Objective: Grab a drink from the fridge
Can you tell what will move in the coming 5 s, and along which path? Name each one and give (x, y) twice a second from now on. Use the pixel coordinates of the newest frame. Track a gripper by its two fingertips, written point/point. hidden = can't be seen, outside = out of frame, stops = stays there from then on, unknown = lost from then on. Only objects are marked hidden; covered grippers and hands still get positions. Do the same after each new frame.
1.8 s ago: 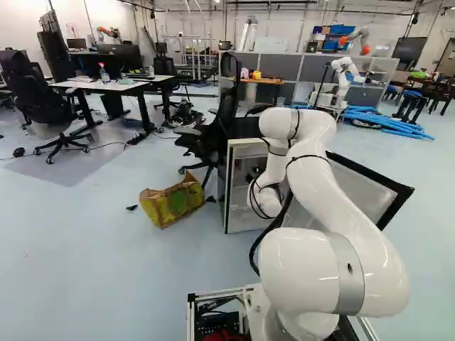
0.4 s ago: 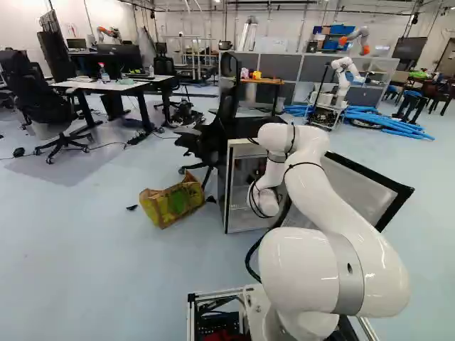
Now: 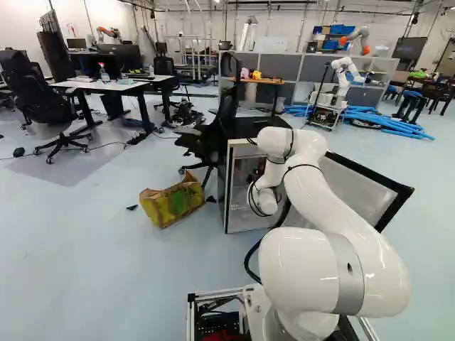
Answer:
robot's right gripper: (248, 175)/(268, 177) (249, 171)/(268, 174) (249, 170)/(268, 172) (250, 170)/(268, 172) (251, 170)/(267, 172) (252, 169)/(265, 172) (252, 169)/(265, 171) (251, 168)/(264, 170) (249, 166)/(262, 168) (249, 166)/(262, 168) (252, 165)/(259, 166)

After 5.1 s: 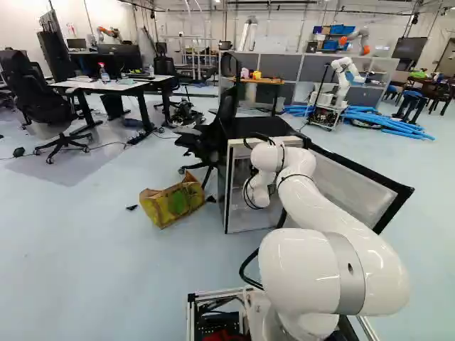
robot's right gripper: (252, 165)/(259, 166) (252, 167)/(259, 168) (253, 169)/(260, 170) (254, 173)/(261, 174) (254, 174)/(262, 175) (255, 174)/(263, 175) (255, 175)/(263, 176) (255, 176)/(264, 177) (257, 174)/(267, 175) (258, 169)/(268, 170) (260, 163)/(270, 164)

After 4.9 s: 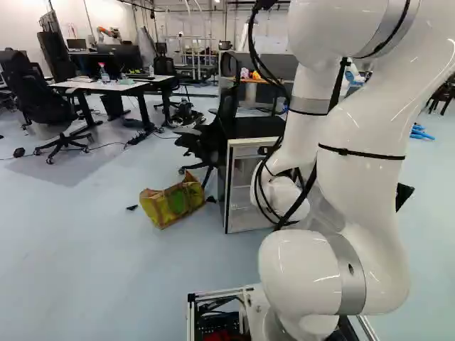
robot's right gripper: (259, 164)/(270, 165) (260, 157)/(271, 158) (260, 149)/(270, 151) (260, 143)/(270, 144) (259, 135)/(269, 136) (256, 128)/(266, 129) (252, 123)/(261, 124) (248, 121)/(257, 122) (245, 122)/(254, 123) stops

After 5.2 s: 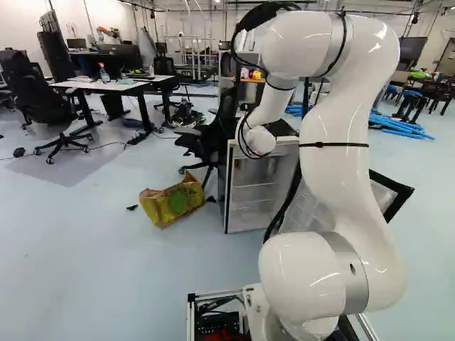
robot's right gripper: (239, 122)/(256, 123) (237, 124)/(260, 126) (237, 128)/(262, 130) (243, 129)/(269, 131) (255, 126)/(282, 130) (267, 125)/(295, 130) (278, 120)/(307, 125) (288, 122)/(318, 129) (298, 126)/(329, 134) (308, 131)/(339, 140) (317, 133)/(348, 143)

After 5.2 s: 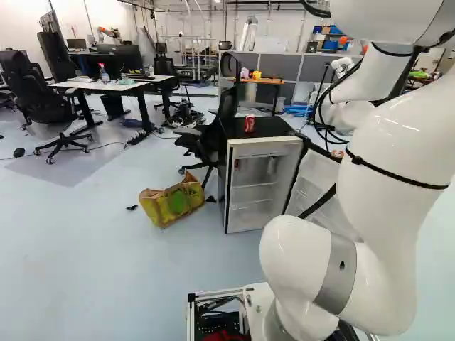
mini fridge door: (338, 205) (338, 205) (338, 205) (338, 205) (338, 205) (338, 205) (338, 205) (338, 205) (338, 205) (336, 206) (329, 208)
robot's right gripper: (321, 133)/(352, 143) (327, 140)/(359, 152) (334, 145)/(365, 158) (342, 147)/(373, 161) (344, 153)/(374, 168) (341, 156)/(369, 172) (335, 159)/(361, 176) (333, 161)/(359, 177) (331, 162)/(358, 178) (329, 163)/(356, 180) (327, 165)/(354, 183)

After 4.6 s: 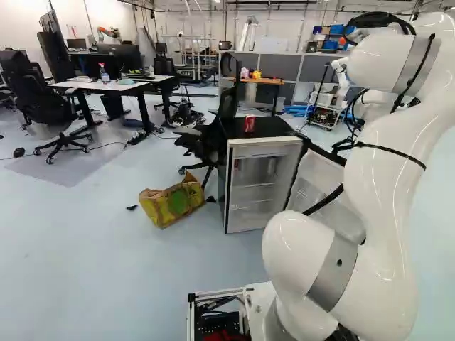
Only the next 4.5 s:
mini fridge door: (336, 206) (327, 209) (317, 210) (306, 212) (293, 212) (282, 211) (276, 208) (273, 207) (271, 205) (269, 202)
robot's right gripper: (329, 163)/(356, 181) (326, 166)/(354, 183) (323, 168)/(351, 186) (318, 170)/(346, 189) (312, 173)/(341, 192) (304, 175)/(334, 194) (296, 179)/(328, 195) (290, 183)/(324, 195) (284, 181)/(317, 187) (275, 179)/(307, 182)

